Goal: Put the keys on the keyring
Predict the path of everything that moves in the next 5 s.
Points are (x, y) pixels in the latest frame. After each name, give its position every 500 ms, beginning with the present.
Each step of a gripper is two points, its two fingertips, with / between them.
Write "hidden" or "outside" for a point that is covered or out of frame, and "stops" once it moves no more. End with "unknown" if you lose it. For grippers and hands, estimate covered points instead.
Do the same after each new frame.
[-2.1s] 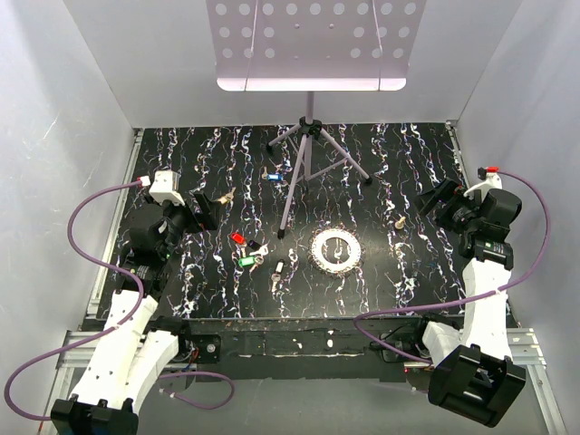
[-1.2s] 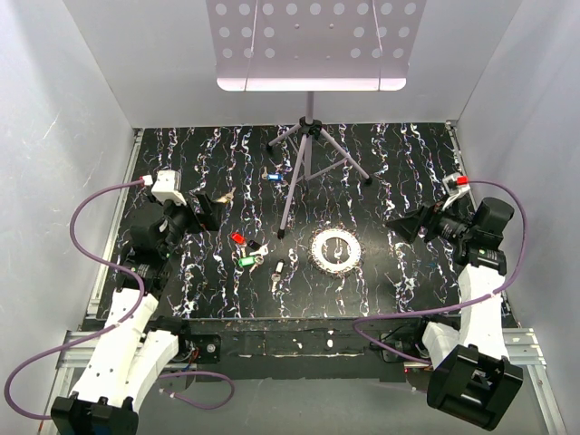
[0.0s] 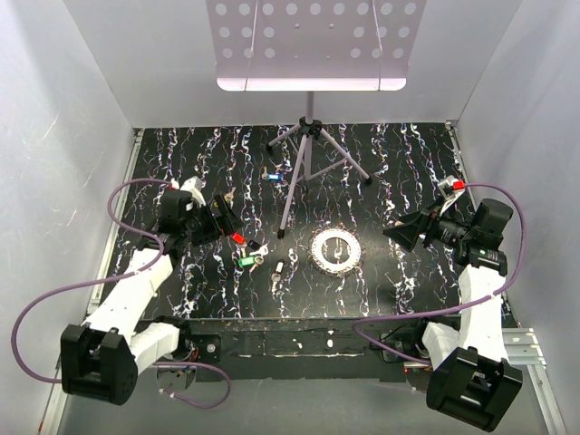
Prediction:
key with black tag: (277, 275) (277, 275) (277, 275) (277, 275) (277, 275) (277, 275) (277, 275) (277, 275) (287, 267) (298, 268) (308, 274)
robot's left gripper: (216, 233)/(242, 223) (231, 229)/(246, 225) (237, 235)/(248, 232) (247, 240)/(259, 239) (265, 267)/(273, 268) (270, 271)/(277, 273) (273, 269)/(279, 271) (275, 271)/(277, 271) (280, 255)/(282, 256) (300, 258)/(301, 260) (309, 264)/(310, 265)
robot's right gripper: (385, 229)/(399, 217) (385, 228)/(400, 217) (385, 228)/(400, 217) (385, 228)/(399, 217) (385, 228)/(399, 217) (384, 228)/(399, 217) (384, 228)/(399, 217) (384, 228)/(399, 217) (377, 239)/(387, 221) (337, 266)/(330, 246) (326, 266)/(322, 254)

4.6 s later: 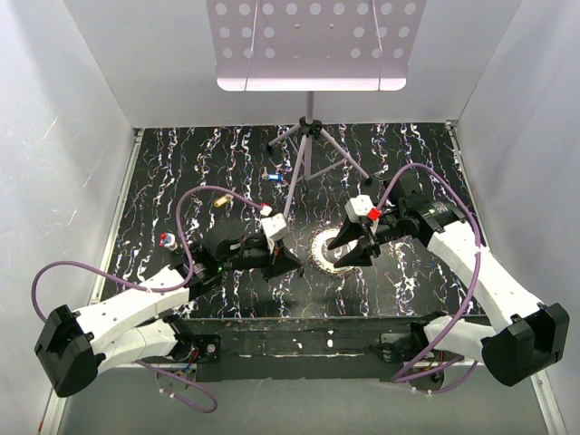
key with black tag: (301, 272) (311, 274) (316, 274) (316, 273) (314, 273) (314, 273) (316, 270) (317, 267) (317, 263) (314, 261) (310, 260)
robot's left gripper: (301, 263)/(302, 265) (311, 265)/(311, 266) (314, 266)/(314, 267) (313, 264)/(314, 266) (313, 264)/(314, 265) (314, 264)/(314, 266) (285, 251)/(297, 281) (283, 234)/(298, 270) (298, 247)/(304, 269) (303, 249)/(306, 260) (305, 249)/(307, 256)
robot's right gripper: (333, 265)/(328, 249) (324, 265)/(320, 254) (321, 266)/(318, 258) (318, 268)/(316, 262) (316, 269)/(314, 264) (314, 267)/(314, 267) (317, 263)/(317, 263) (326, 258)/(326, 258) (317, 255)/(317, 255) (312, 252)/(312, 252) (310, 252)/(310, 252)

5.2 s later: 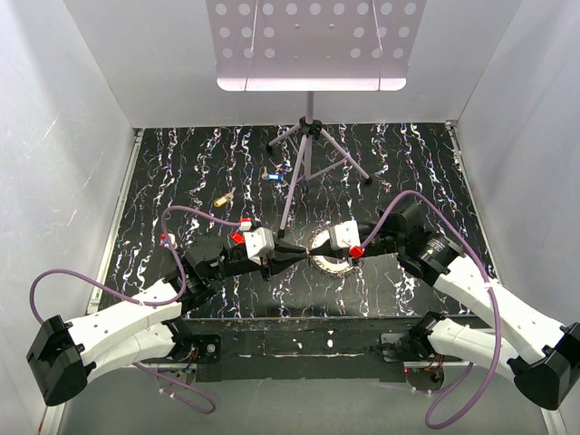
robot's left gripper: (306, 250)/(307, 255) (305, 252)/(306, 254) (303, 251)/(304, 253) (303, 251)/(304, 253) (303, 251)/(304, 253) (303, 251)/(304, 253) (303, 252)/(304, 254) (303, 252)/(304, 254) (303, 253)/(303, 255) (285, 236)/(295, 257) (272, 236)/(290, 259)

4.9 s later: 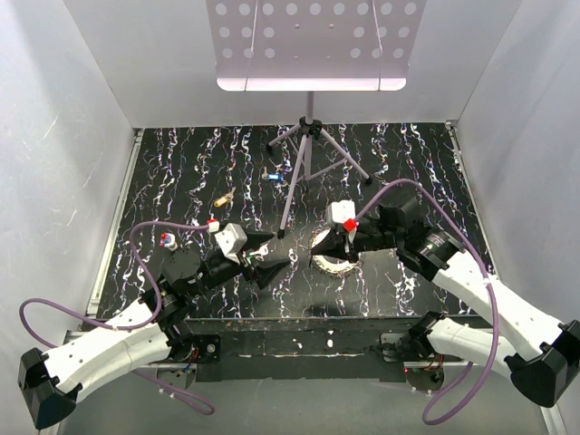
key with black tag: (310, 259) (345, 243) (360, 247) (371, 249) (378, 247) (379, 244) stops
robot's left gripper: (274, 235)/(290, 258) (263, 243)/(286, 260) (265, 255)/(290, 265) (266, 258)/(290, 266) (275, 260)/(298, 267) (282, 266)/(305, 271) (285, 267)/(309, 273) (288, 270)/(312, 276) (290, 272)/(313, 277) stops
robot's right gripper: (311, 251)/(311, 251) (346, 234)/(346, 234) (364, 244)/(364, 244) (369, 243)/(369, 243) (378, 237)/(378, 237) (382, 233)/(382, 233) stops

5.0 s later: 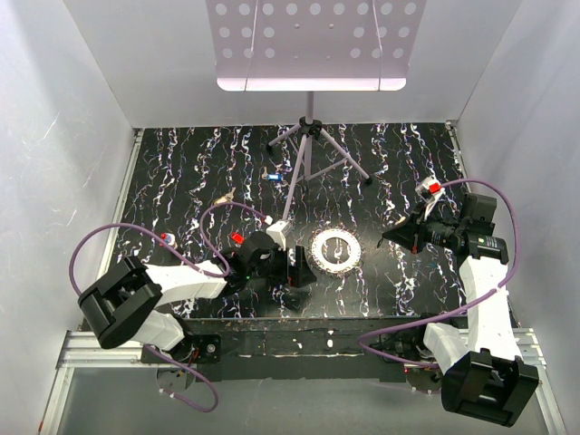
key with black tag: (380, 242) (380, 242) (380, 242) (380, 242) (380, 242) (380, 242) (380, 242) (383, 247) (395, 268) (398, 277) (390, 271)
robot's left gripper: (292, 273)/(316, 278) (293, 272)/(317, 277) (304, 261)/(317, 262) (308, 262)/(313, 263) (308, 261)/(319, 265) (307, 261)/(315, 273) (316, 263)/(322, 274) (312, 263)/(318, 273) (270, 237)/(291, 256) (260, 248)/(282, 265) (260, 250)/(281, 267)
robot's right gripper: (383, 232)/(383, 232) (383, 232)/(383, 232) (383, 232)/(383, 232) (383, 232)/(383, 232) (383, 232)/(383, 232) (383, 233)/(383, 233) (383, 234)/(383, 234) (387, 234)/(387, 234) (404, 263)/(404, 263) (395, 271)/(395, 271) (384, 259)/(384, 259)

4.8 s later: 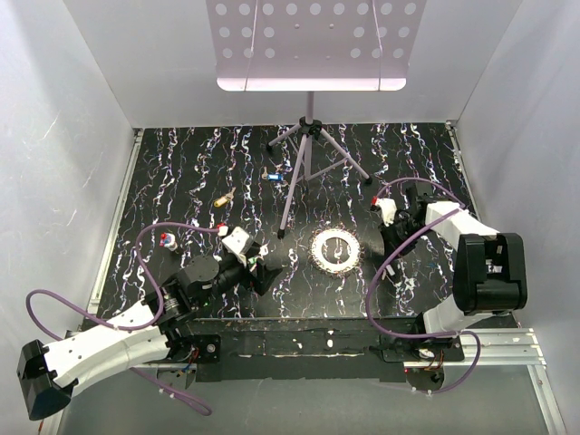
robot's left gripper: (260, 249)/(281, 267) (260, 250)/(281, 267) (260, 251)/(281, 268) (260, 250)/(281, 267) (260, 256)/(284, 272) (263, 259)/(286, 273) stops
robot's right gripper: (386, 260)/(386, 260) (382, 258)/(382, 258) (381, 257)/(382, 256) (380, 248)/(384, 245) (364, 250)/(366, 245) (361, 263)/(361, 255) (360, 248)/(363, 247) (363, 253)/(367, 252) (362, 252)/(365, 252) stops

